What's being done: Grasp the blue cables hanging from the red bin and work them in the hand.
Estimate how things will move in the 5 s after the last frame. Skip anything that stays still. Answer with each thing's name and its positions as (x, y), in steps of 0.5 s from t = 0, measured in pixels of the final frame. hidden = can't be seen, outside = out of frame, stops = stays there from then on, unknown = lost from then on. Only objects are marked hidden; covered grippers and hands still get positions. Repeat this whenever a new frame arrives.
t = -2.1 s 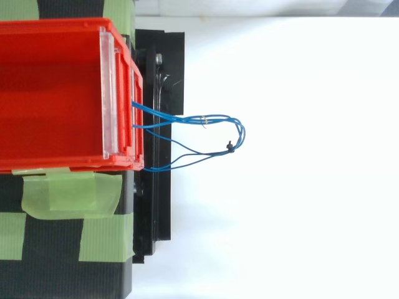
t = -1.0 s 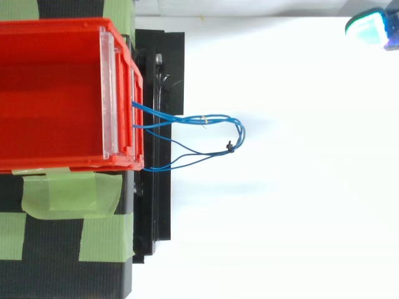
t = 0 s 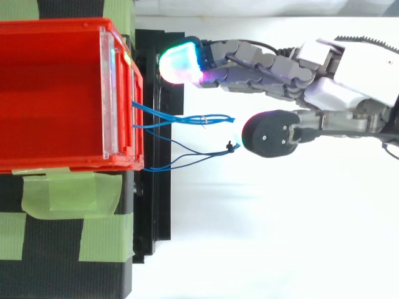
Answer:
blue cable bundle: (195, 133) (211, 131) (228, 129) (244, 127) (248, 119) (255, 99) (247, 76) (240, 68) (228, 74) (224, 67) (224, 55)
robot's hand: (216, 114) (231, 182) (257, 190) (292, 179) (242, 151) (269, 133) (262, 89) (252, 83) (229, 90) (222, 78) (218, 66)

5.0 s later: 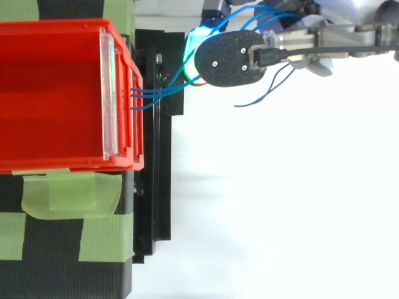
blue cable bundle: (224, 55) (227, 49) (229, 46) (234, 46) (245, 47) (252, 48) (256, 49) (259, 50) (262, 55) (267, 59) (273, 62)
robot's hand: (218, 66) (217, 59) (212, 53) (216, 49) (246, 64) (251, 65) (256, 60) (265, 61) (268, 65) (276, 77) (282, 77)

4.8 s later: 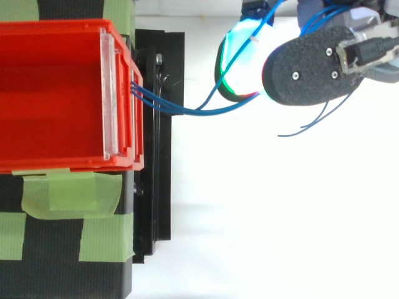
blue cable bundle: (271, 64) (275, 59) (267, 52) (260, 48) (256, 47) (253, 47) (252, 48) stops
robot's hand: (280, 74) (283, 76) (271, 42) (258, 39) (249, 34) (236, 33) (238, 45) stops

